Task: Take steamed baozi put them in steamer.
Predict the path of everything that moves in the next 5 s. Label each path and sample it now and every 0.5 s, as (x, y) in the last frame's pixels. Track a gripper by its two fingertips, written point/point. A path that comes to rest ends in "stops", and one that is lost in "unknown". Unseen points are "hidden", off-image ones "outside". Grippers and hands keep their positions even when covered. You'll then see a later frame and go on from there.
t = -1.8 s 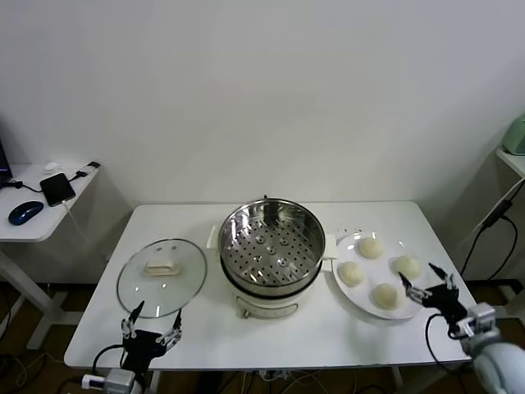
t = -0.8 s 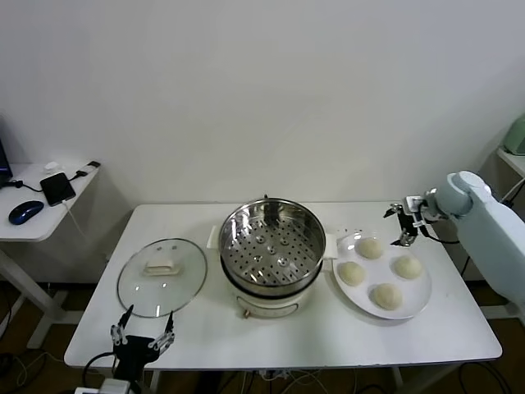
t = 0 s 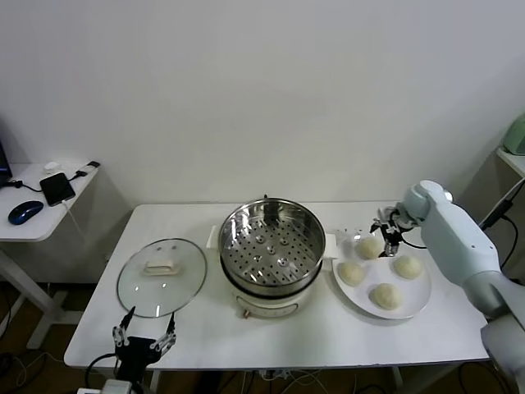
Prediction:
white baozi: (371, 248) (371, 246) (370, 245) (363, 241) (330, 230) (296, 218) (269, 210) (268, 218) (266, 225) stops
robot's left gripper: (133, 307)/(171, 312) (134, 307)/(172, 312) (135, 307)/(173, 312) (138, 304)/(176, 310) (133, 297)/(172, 302) (132, 294)/(171, 298) (133, 294)/(172, 298) (135, 294)/(174, 297) (138, 294)/(176, 298) (139, 292)/(178, 296) (138, 290)/(176, 293)
robot's right gripper: (372, 236)/(380, 260) (372, 239)/(380, 263) (373, 241)/(378, 259) (371, 225)/(375, 241) (316, 182)/(324, 198) (269, 195)/(285, 206) (265, 209)/(283, 215) (263, 220)/(280, 225) (258, 221)/(286, 229) (270, 192)/(297, 208) (338, 187)/(352, 214)

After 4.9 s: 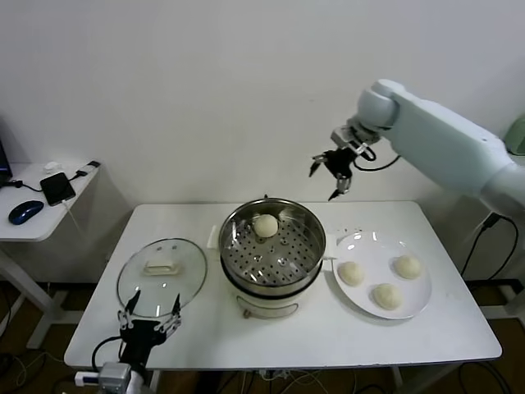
white baozi: (351, 273) (351, 273) (351, 273) (351, 273) (349, 273) (354, 265) (358, 257) (347, 221) (294, 216) (252, 239) (241, 251)
robot's left gripper: (138, 291)/(176, 294) (136, 291)/(175, 294) (135, 292)/(174, 294) (136, 293)/(174, 295) (137, 294)/(175, 296) (138, 294)/(176, 297) (142, 290)/(180, 293) (139, 280)/(178, 283) (137, 275)/(176, 278) (140, 274)/(178, 276) (140, 272)/(179, 275)
robot's right gripper: (325, 181)/(341, 206) (355, 223)/(364, 250) (355, 255)/(363, 282) (352, 259)/(359, 285) (351, 261)/(357, 287) (351, 265)/(356, 286) (358, 253)/(362, 271) (350, 210)/(355, 229) (292, 210)/(296, 228) (250, 235)/(252, 253) (244, 244)/(245, 263)

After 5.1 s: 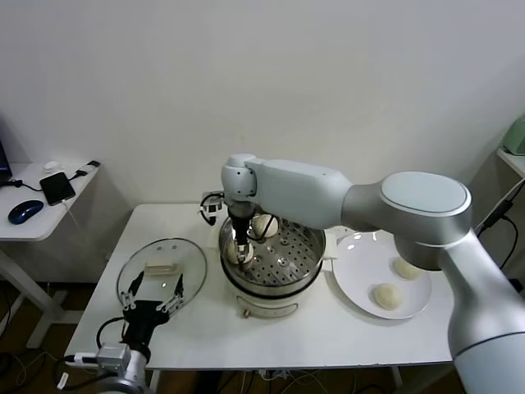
white baozi: (386, 296) (386, 296) (386, 296) (386, 296) (386, 296) (386, 296) (386, 292) (381, 269) (377, 247) (317, 218) (289, 235)
robot's left gripper: (141, 272)/(179, 274) (143, 272)/(181, 274) (143, 278)/(180, 279) (145, 287)/(182, 288) (145, 292)/(182, 292) (146, 293)/(183, 294) (146, 294)/(182, 295) (147, 293)/(183, 294) (145, 289)/(181, 290) (137, 286)/(175, 286) (137, 283)/(175, 283)
robot's right gripper: (243, 242)/(245, 264) (255, 229)/(259, 256) (331, 217)/(341, 246) (378, 258)/(392, 288) (384, 279)/(399, 308) (383, 282)/(396, 310) (383, 283)/(395, 311) (387, 284)/(394, 301) (373, 239)/(380, 255) (308, 207)/(321, 222) (282, 238)/(302, 243)

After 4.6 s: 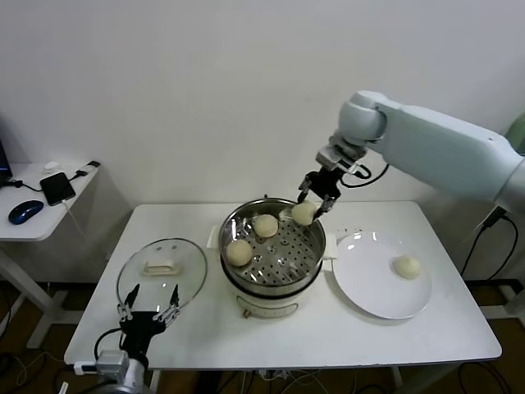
white baozi: (304, 213) (285, 240) (268, 265) (267, 268) stops
robot's left gripper: (137, 285)/(174, 285) (137, 282)/(175, 283) (138, 281)/(176, 282) (139, 281)/(177, 282) (141, 280)/(179, 281) (147, 281)/(184, 281) (151, 289)/(188, 290) (150, 293)/(186, 293) stops
robot's right gripper: (299, 211)/(315, 224) (279, 244)/(299, 247) (263, 268)/(282, 267) (262, 276)/(282, 275) (262, 253)/(295, 258) (333, 212)/(356, 237) (394, 226)/(406, 253) (409, 244)/(419, 270) (406, 252)/(416, 278) (405, 256)/(415, 282) (407, 258)/(415, 279)

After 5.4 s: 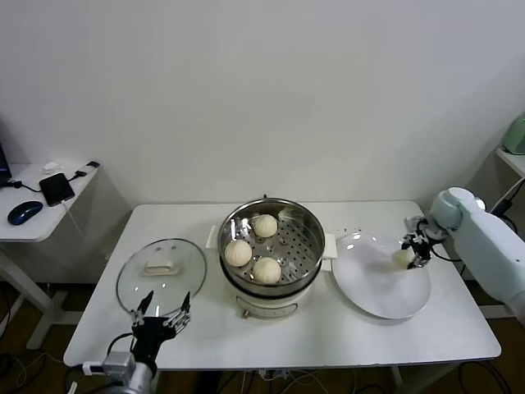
white baozi: (404, 258) (363, 220) (316, 215) (298, 232) (297, 239) stops
robot's left gripper: (151, 292)/(187, 292) (146, 288)/(182, 289) (142, 282)/(178, 283) (140, 279)/(176, 279) (143, 277)/(179, 278) (144, 278)/(181, 278) (139, 274)/(176, 273) (138, 263)/(175, 261) (135, 252)/(172, 251) (123, 247)/(156, 258) (133, 246)/(147, 266)
robot's right gripper: (405, 253)/(410, 270) (364, 208)/(369, 227) (316, 207)/(319, 226) (300, 228)/(303, 246) (301, 232)/(304, 251) (299, 226)/(302, 252) (297, 201)/(296, 228) (300, 150)/(280, 173) (383, 195)/(354, 198) (420, 235)/(389, 233) (430, 252)/(399, 248)

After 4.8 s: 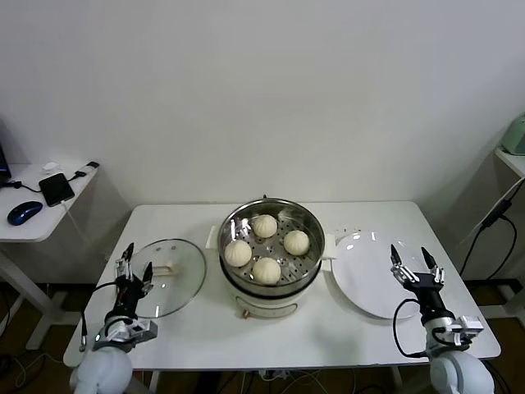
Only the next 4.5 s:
glass lid with white handle: (162, 277) (162, 277) (162, 277) (162, 277) (162, 277) (162, 277) (162, 278) (153, 274) (144, 250) (203, 229)
robot's left gripper: (130, 244)/(150, 262) (140, 249)/(148, 269) (148, 252)/(153, 271) (147, 247)/(151, 267) (147, 240)/(152, 259) (149, 242)/(154, 256) (150, 252)/(151, 255) (140, 248)/(142, 250) (117, 223)/(119, 225) (171, 199)/(173, 202)
robot's right gripper: (427, 248)/(396, 245) (431, 256)/(400, 252) (434, 260)/(403, 255) (435, 263)/(404, 257) (433, 264)/(402, 259) (433, 264)/(402, 259) (432, 264)/(401, 258) (433, 261)/(401, 256) (428, 260)/(397, 256) (425, 263)/(393, 259)

